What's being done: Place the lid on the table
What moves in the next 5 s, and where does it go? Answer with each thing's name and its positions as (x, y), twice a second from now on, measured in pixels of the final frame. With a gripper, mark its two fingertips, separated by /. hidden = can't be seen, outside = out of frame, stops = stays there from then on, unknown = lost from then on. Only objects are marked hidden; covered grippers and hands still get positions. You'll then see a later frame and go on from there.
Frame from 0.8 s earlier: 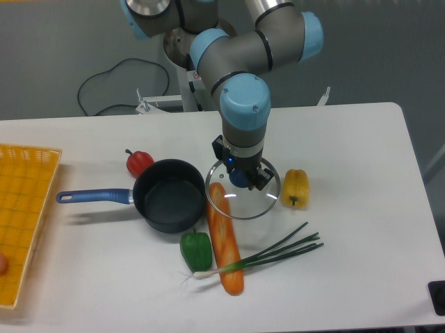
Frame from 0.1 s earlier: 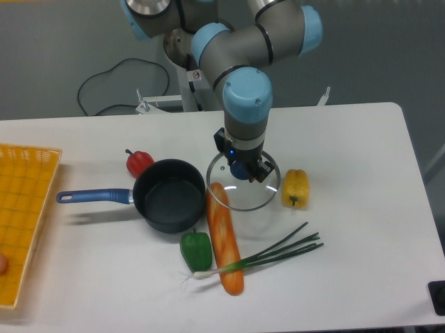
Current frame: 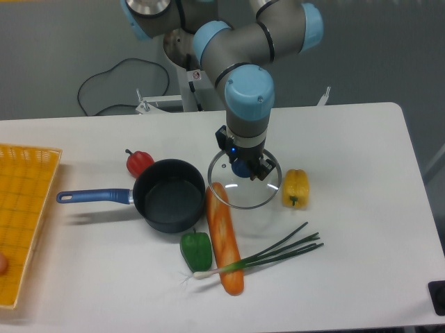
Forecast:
glass lid with blue knob: (245, 178) (245, 171) (244, 165) (243, 162) (241, 160) (245, 161) (250, 165) (255, 171) (258, 176) (256, 178) (255, 179)
gripper: (251, 174)/(238, 164) (250, 169)/(238, 158) (250, 164)/(238, 153) (248, 161)/(237, 150) (246, 159)/(235, 148) (251, 157)/(240, 147) (255, 164)/(244, 153) (262, 172)/(251, 161) (264, 175)/(252, 165) stops

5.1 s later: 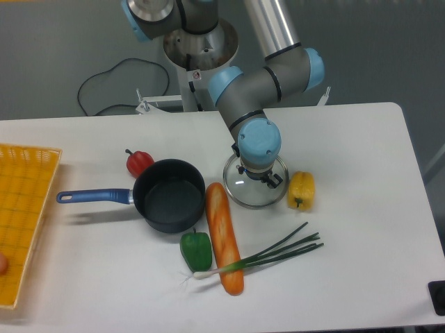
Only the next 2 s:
gripper: (263, 177)/(250, 165) (264, 179)/(247, 163) (266, 183)/(245, 161) (270, 195)/(245, 170) (268, 208)/(239, 183)

